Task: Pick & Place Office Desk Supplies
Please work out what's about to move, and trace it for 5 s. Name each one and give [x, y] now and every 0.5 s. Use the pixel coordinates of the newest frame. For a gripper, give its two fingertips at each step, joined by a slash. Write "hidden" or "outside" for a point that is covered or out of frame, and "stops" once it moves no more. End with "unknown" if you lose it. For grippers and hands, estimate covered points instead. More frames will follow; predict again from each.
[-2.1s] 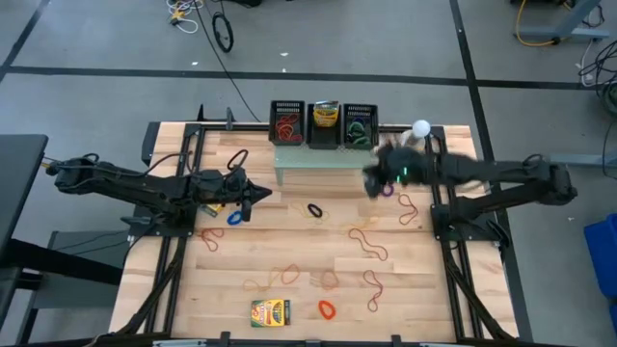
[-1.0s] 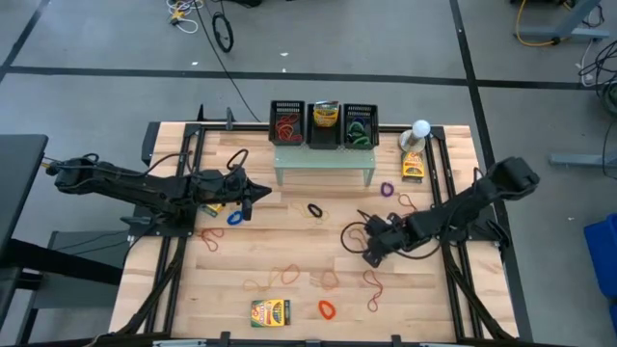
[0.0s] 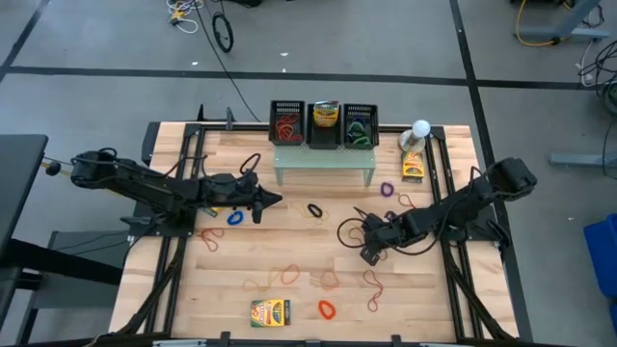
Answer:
red rubber band: [367, 245] [367, 245] [367, 245] [367, 245] [367, 245] [367, 245] [367, 247] [364, 248] [344, 235] [320, 219] [318, 218]
robot's left gripper: [282, 198]/[282, 198] [290, 190]/[291, 193] [292, 193]/[293, 197] [292, 193]/[293, 197] [292, 191]/[293, 195] [292, 191]/[293, 194] [292, 191]/[293, 195] [292, 191]/[293, 195] [296, 193]/[296, 197] [310, 201]/[310, 208] [316, 202]/[316, 210]
robot's right gripper: [367, 240]/[367, 239] [347, 233]/[347, 233] [366, 241]/[370, 237] [366, 244]/[369, 241] [355, 237]/[355, 236] [355, 242]/[358, 238] [358, 247]/[363, 243] [357, 241]/[358, 241] [328, 231]/[328, 231] [316, 217]/[316, 217] [315, 216]/[315, 216]

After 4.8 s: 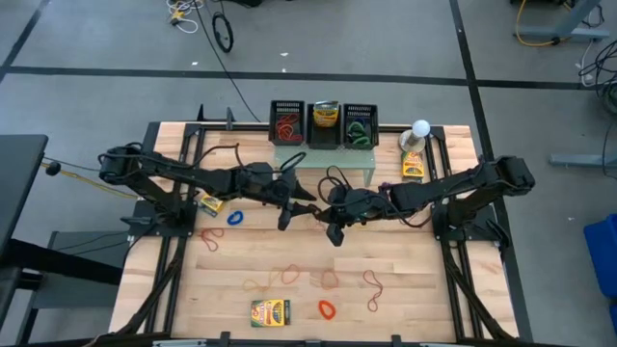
red rubber band: [319, 218] [317, 217] [315, 217] [311, 212] [306, 193] [303, 159] [300, 125] [296, 119] [293, 119] stops
robot's left gripper: [316, 200]/[316, 210] [316, 203]/[315, 211] [312, 205]/[310, 213] [314, 202]/[313, 204] [298, 166]/[298, 166] [290, 100]/[290, 100] [288, 105]/[288, 105] [281, 98]/[281, 98] [275, 95]/[275, 95] [267, 94]/[267, 94] [278, 105]/[280, 107]

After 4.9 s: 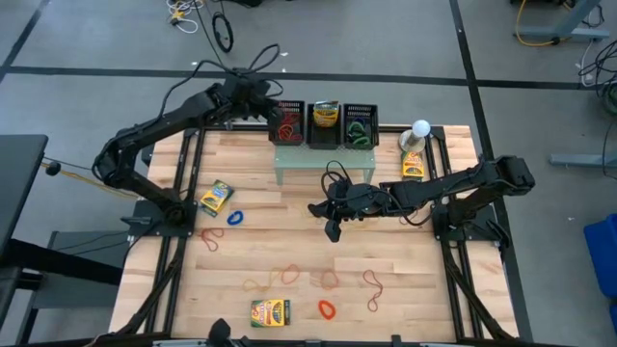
robot's left gripper: [276, 103]/[278, 104] [274, 109]/[282, 115] [271, 113]/[280, 119] [272, 113]/[280, 119] [271, 104]/[279, 111] [288, 137]/[288, 137] [256, 200]/[256, 200] [230, 215]/[234, 219] [213, 223]/[217, 231] [210, 227]/[214, 235] [224, 232]/[224, 232]
robot's right gripper: [311, 210]/[311, 210] [311, 210]/[311, 209] [310, 211]/[310, 210] [310, 210]/[310, 210] [310, 210]/[310, 210] [329, 199]/[329, 199] [340, 199]/[340, 198] stops

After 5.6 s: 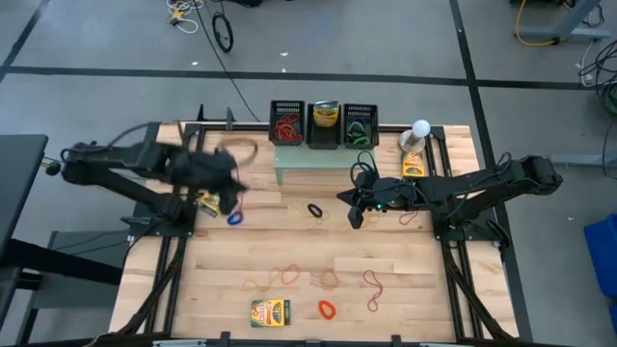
red rubber band: [240, 202] hidden [288, 121] [287, 125] stops
yellow rubber band: [360, 225] [360, 225] [360, 225] [360, 225] [360, 225] [360, 225] [360, 225] [360, 225] [355, 228] [333, 214] [312, 198]
robot's left gripper: [248, 190]/[248, 190] [270, 100]/[270, 100] [283, 107]/[283, 107] [279, 102]/[285, 108] [285, 148]/[285, 148] [274, 181]/[275, 181] [272, 184]/[272, 184] [272, 184]/[272, 184] [273, 187]/[273, 188] [283, 194]/[284, 199] [308, 186]/[310, 195]
robot's right gripper: [337, 196]/[337, 196] [336, 195]/[336, 195] [337, 194]/[337, 193] [337, 194]/[337, 193] [345, 192]/[345, 192] [362, 215]/[363, 215] [363, 230]/[365, 223] [362, 229]/[362, 224] [356, 232]/[356, 232] [327, 214]/[327, 214] [312, 193]/[312, 193]

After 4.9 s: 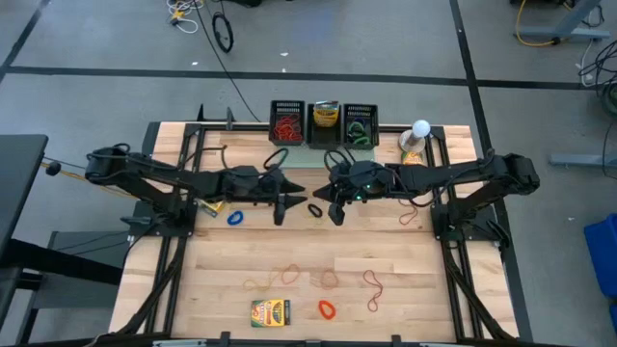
yellow rubber band: [312, 200] [308, 194] [292, 168] [284, 118] [291, 122] stops
robot's left gripper: [305, 189]/[306, 198] [311, 184]/[311, 185] [295, 163]/[295, 163] [283, 109]/[283, 109] [286, 120]/[289, 122] [280, 112]/[287, 118] [282, 145]/[282, 146] [275, 194]/[275, 194] [273, 201]/[273, 201] stops
robot's right gripper: [314, 194]/[314, 194] [310, 191]/[310, 191] [309, 187]/[312, 181] [310, 185]/[311, 185] [311, 185]/[311, 184] [311, 184]/[311, 184] [327, 182]/[328, 182] [340, 211]/[340, 211] [325, 219]/[330, 217] [318, 211]/[324, 208] [320, 213]/[320, 213]

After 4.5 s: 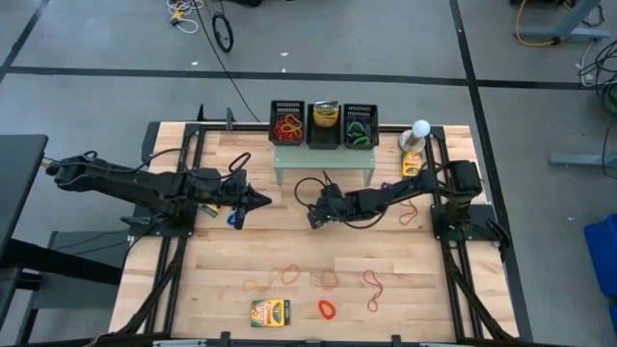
black hair tie: [314, 210] [321, 204] [328, 194] [338, 172] [348, 149] [356, 131] stops
yellow rubber band: [261, 281] [261, 281] [261, 281] [261, 281] [261, 281] [261, 281] hidden hidden hidden [265, 297] [272, 224]
robot's left gripper: [272, 201]/[272, 201] [272, 199]/[272, 199] [272, 195]/[272, 195] [271, 191]/[271, 192] [271, 191]/[271, 192] [272, 205]/[272, 205] [265, 243]/[265, 243] [268, 276]/[272, 282] [266, 279]/[271, 284] [273, 280]/[273, 281] [291, 197]/[291, 197]
robot's right gripper: [318, 211]/[324, 208] [320, 213]/[320, 213] [343, 181]/[343, 180] [373, 117]/[373, 117] [364, 114]/[369, 112] [373, 127]/[374, 127] [373, 177]/[373, 176] [369, 186]/[369, 185] stops

